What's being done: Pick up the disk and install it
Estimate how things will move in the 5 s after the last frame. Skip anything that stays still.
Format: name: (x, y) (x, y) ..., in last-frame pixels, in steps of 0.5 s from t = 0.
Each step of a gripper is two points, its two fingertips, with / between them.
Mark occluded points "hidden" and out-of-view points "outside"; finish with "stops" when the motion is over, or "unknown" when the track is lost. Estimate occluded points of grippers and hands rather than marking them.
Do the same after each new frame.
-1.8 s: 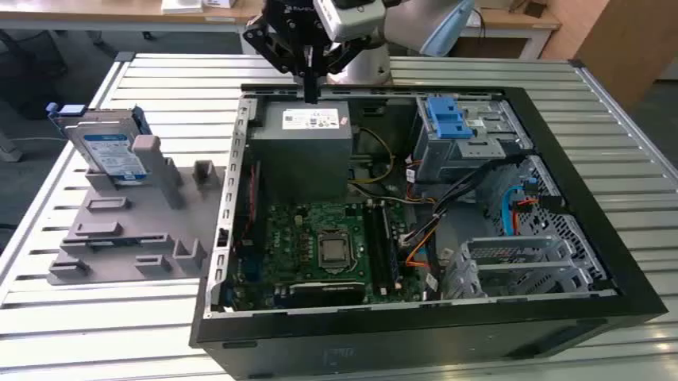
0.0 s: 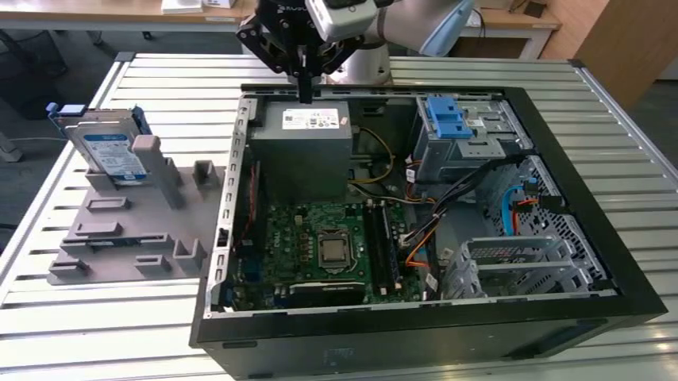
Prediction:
gripper: (309, 101)/(308, 101) (306, 101)/(306, 101) (305, 101)/(304, 101) (302, 101)/(302, 101) (299, 102)/(298, 102) (296, 102)/(296, 102) (294, 102)/(294, 102) stops

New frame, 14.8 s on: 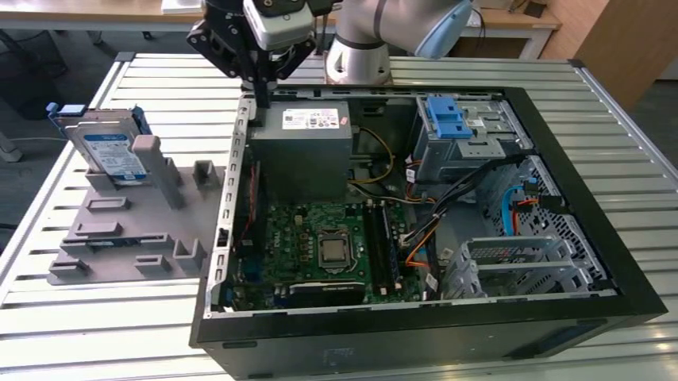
gripper: (267, 105)/(267, 105) (265, 105)/(265, 105) (263, 106)/(263, 106) (261, 106)/(261, 106) (260, 106)/(260, 106) (259, 106)/(259, 106) (257, 106)/(257, 106) (255, 106)/(255, 106) (253, 106)/(253, 106) stops

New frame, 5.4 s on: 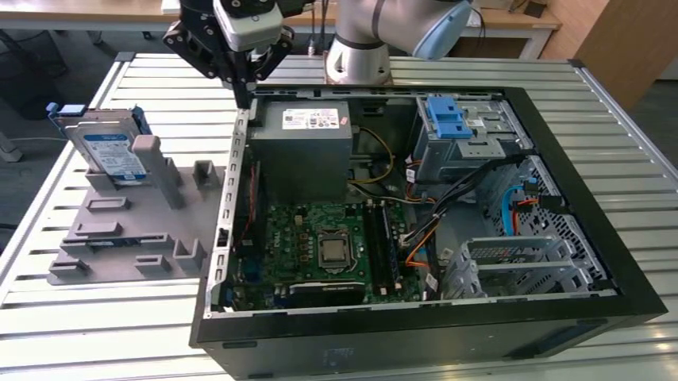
gripper: (248, 106)/(248, 106) (246, 106)/(246, 106) (245, 106)/(245, 106) (245, 106)/(244, 106) (243, 106)/(243, 106) (242, 106)/(241, 106) (241, 107)/(240, 107) (239, 107)/(239, 107) stops

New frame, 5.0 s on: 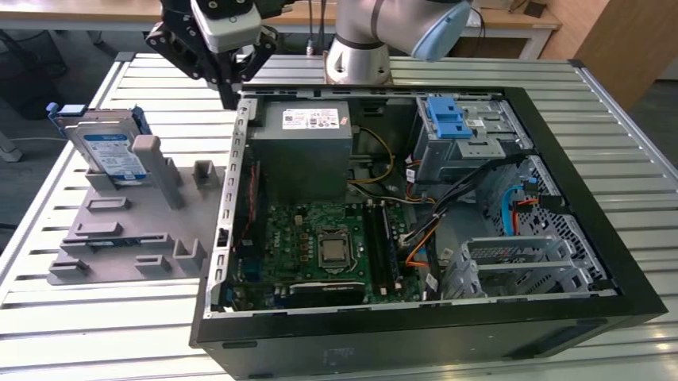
gripper: (235, 107)/(234, 107) (233, 107)/(233, 107) (232, 107)/(232, 107) (229, 107)/(229, 107) (227, 108)/(227, 108) (226, 108)/(226, 108) (225, 108)/(225, 108) (222, 108)/(221, 108) (218, 108)/(218, 108) stops

